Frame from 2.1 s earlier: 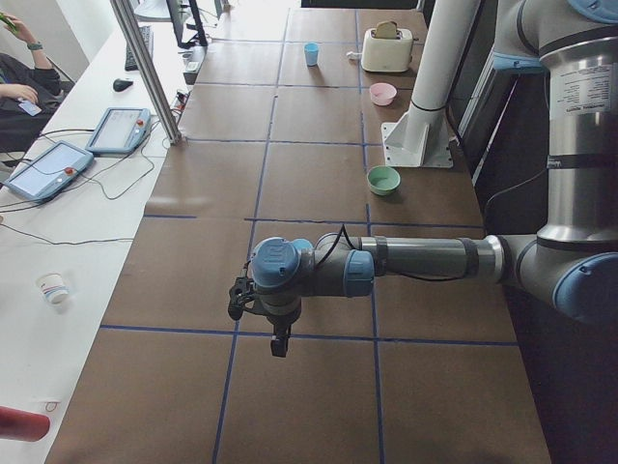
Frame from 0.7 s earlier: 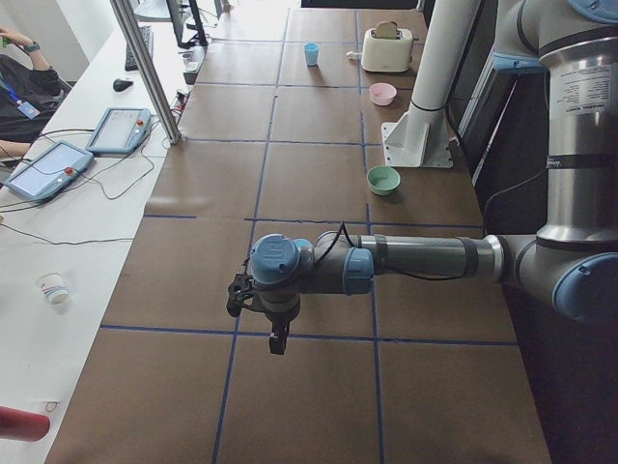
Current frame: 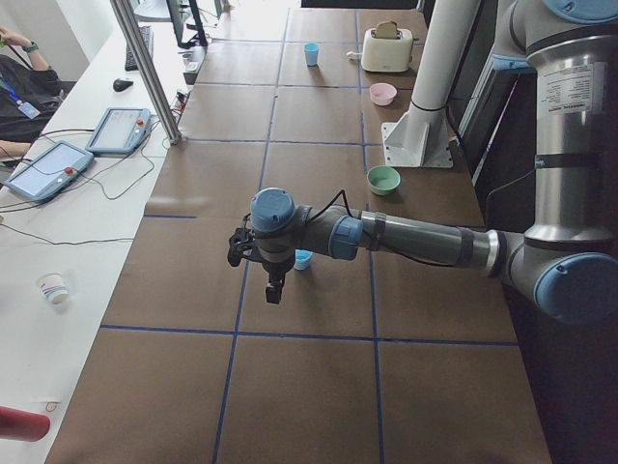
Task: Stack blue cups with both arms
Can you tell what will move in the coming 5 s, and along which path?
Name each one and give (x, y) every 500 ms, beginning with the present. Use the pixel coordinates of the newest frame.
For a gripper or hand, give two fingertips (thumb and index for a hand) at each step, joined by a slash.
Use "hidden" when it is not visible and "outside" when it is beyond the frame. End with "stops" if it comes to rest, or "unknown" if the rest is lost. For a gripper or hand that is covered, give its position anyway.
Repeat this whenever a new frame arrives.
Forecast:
blue cup: (302, 254) (302, 254) (302, 254) (302, 254) (302, 250) (301, 247) (302, 226) (303, 188) (304, 150) (305, 130) (305, 131)
hand on the right: (2, 38)/(0, 31) (2, 37)/(0, 29) (3, 35)/(0, 27) (5, 33)/(0, 23) stops
robot's left gripper: (278, 300)/(285, 268) (285, 273)/(288, 244) (293, 273)/(294, 246) (297, 278)/(299, 252) (301, 276)/(303, 252) (302, 264)/(302, 260) (304, 237)/(304, 236) (297, 182)/(297, 181) (306, 142)/(306, 142) (308, 132)/(308, 132) (309, 135)/(309, 135)

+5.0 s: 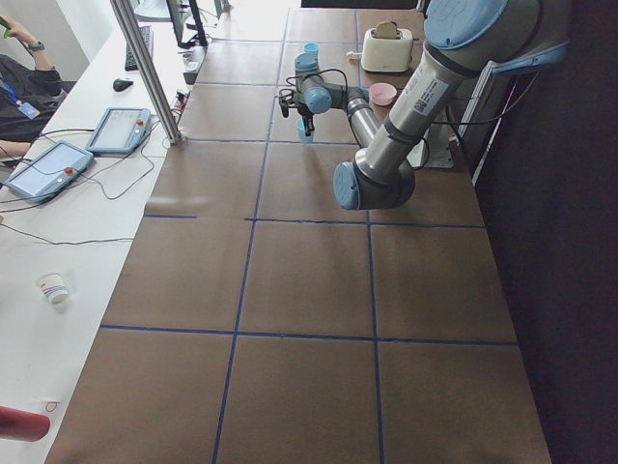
hand on the right: (6, 29)/(0, 19) (5, 31)/(0, 21) (5, 32)/(0, 23) (5, 32)/(0, 23) (5, 32)/(0, 23) (5, 32)/(0, 23) (5, 33)/(0, 24) (10, 31)/(8, 23) (15, 30)/(15, 21) stops
robot's left gripper: (309, 135)/(309, 135) (311, 138)/(310, 134) (313, 140)/(309, 124) (314, 135)/(309, 118) (309, 153)/(307, 134) (306, 167)/(306, 148) (308, 176)/(309, 157) (311, 184)/(312, 164) (310, 198)/(312, 178) (302, 223)/(307, 203) (281, 263)/(291, 240)
robot's right gripper: (307, 2)/outside (307, 2)/outside (307, 2)/outside (306, 5)/outside (302, 18)/(302, 12) (306, 36)/(307, 31) (311, 48)/(311, 41) (313, 52)/(313, 46) (312, 52)/(312, 50) (309, 48)/(309, 48) (300, 42)/(300, 42)

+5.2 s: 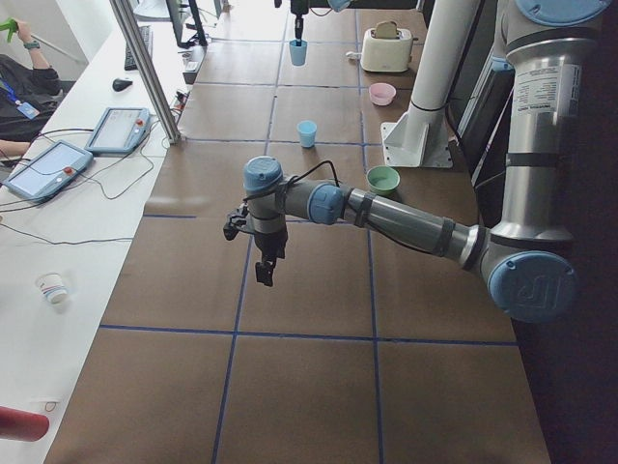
blue cup: (297, 52) (301, 74) (304, 96) (307, 115) (307, 121) (307, 127) stops
hand on the right: (14, 28)/(12, 19) (13, 28)/(10, 19) (12, 27)/(9, 19) (11, 28)/(7, 19) (8, 30)/(5, 22) (4, 33)/(2, 24) stops
robot's left gripper: (271, 284)/(282, 258) (263, 304)/(274, 275) (262, 303)/(274, 274) (263, 304)/(274, 275) (263, 304)/(274, 275) (263, 303)/(274, 274) (264, 303)/(275, 274) (266, 303)/(277, 274) (265, 304)/(276, 274) (264, 314)/(275, 283) (274, 332)/(282, 298)
robot's right gripper: (297, 46)/(297, 46) (304, 74)/(304, 74) (306, 98)/(307, 98) (302, 106)/(302, 105) (303, 107)/(303, 106) (303, 108)/(305, 105) (301, 105)/(307, 96) (297, 76)/(301, 65) (294, 48)/(295, 36) (291, 21)/(290, 11) (295, 7)/(293, 1)

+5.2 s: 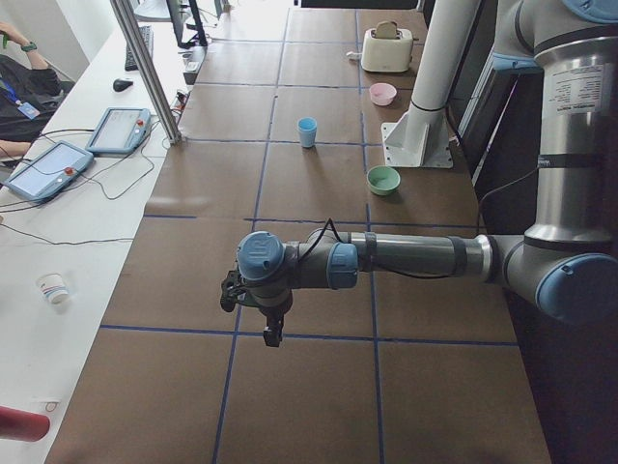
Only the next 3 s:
robot's right gripper: (298, 7)/(297, 0) (305, 8)/(305, 2) (308, 6)/outside stops

